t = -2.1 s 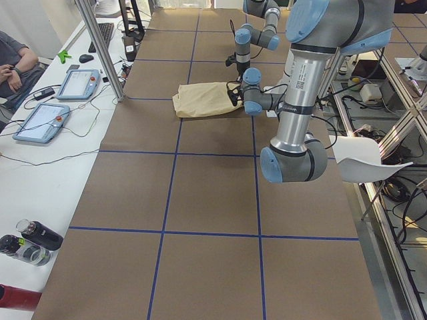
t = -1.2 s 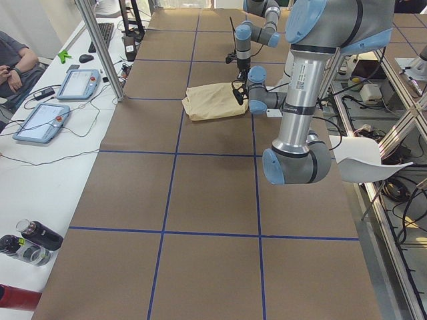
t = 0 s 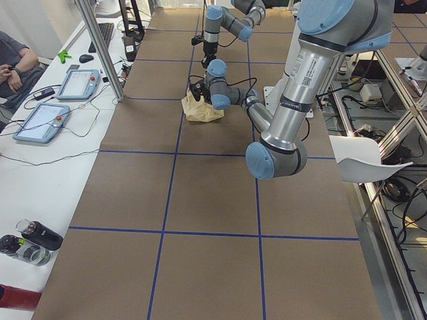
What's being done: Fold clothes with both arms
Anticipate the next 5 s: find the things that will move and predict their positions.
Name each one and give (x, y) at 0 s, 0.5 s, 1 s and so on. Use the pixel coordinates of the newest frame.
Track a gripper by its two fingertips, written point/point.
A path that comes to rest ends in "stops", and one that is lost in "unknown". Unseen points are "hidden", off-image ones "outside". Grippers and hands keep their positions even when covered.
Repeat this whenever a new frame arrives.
robot's left gripper: (205, 101)/(204, 100) (197, 106)/(197, 105) (194, 109)/(194, 108) (194, 110)/(192, 107) (192, 112)/(185, 100) (194, 116)/(186, 102) (202, 122)/(194, 107) stops
robot's right gripper: (207, 75)/(207, 75) (196, 80)/(197, 80) (193, 84)/(193, 84) (191, 87)/(191, 86) (187, 88)/(192, 84) (193, 93)/(199, 87) (203, 100)/(204, 92) (206, 103)/(204, 94) (201, 106)/(199, 96) (184, 106)/(184, 96) (176, 102)/(176, 92)

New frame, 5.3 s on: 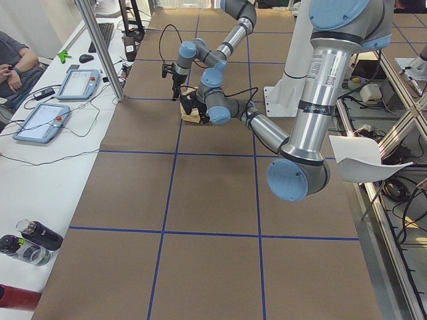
robot's left gripper: (200, 122)/(193, 107) (201, 121)/(194, 106) (201, 120)/(194, 105) (201, 119)/(194, 104) (202, 119)/(194, 104) (201, 119)/(195, 103) (193, 128)/(190, 110) (176, 148)/(175, 131) (164, 164)/(164, 146) (159, 179)/(162, 161) (155, 200)/(166, 184)
robot's right gripper: (174, 100)/(174, 90) (186, 101)/(186, 91) (193, 104)/(193, 95) (190, 102)/(190, 92) (181, 95)/(181, 85) (176, 90)/(177, 80) (176, 73)/(178, 64) (181, 53)/(182, 44) (188, 45)/(189, 36) (190, 33)/(191, 24) (199, 22)/(198, 15)

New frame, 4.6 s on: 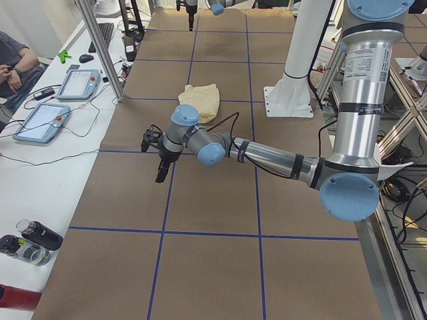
robot's left gripper: (158, 181)/(163, 164) (155, 205)/(166, 188) (164, 235)/(178, 216) (175, 244)/(186, 222) (179, 237)/(189, 214) (184, 234)/(192, 211) (184, 238)/(192, 214) (183, 239)/(191, 215) stops
robot's right gripper: (191, 31)/(191, 23) (200, 21)/(199, 14) (211, 12)/(210, 6) (214, 7)/(213, 2) (213, 5)/outside stops

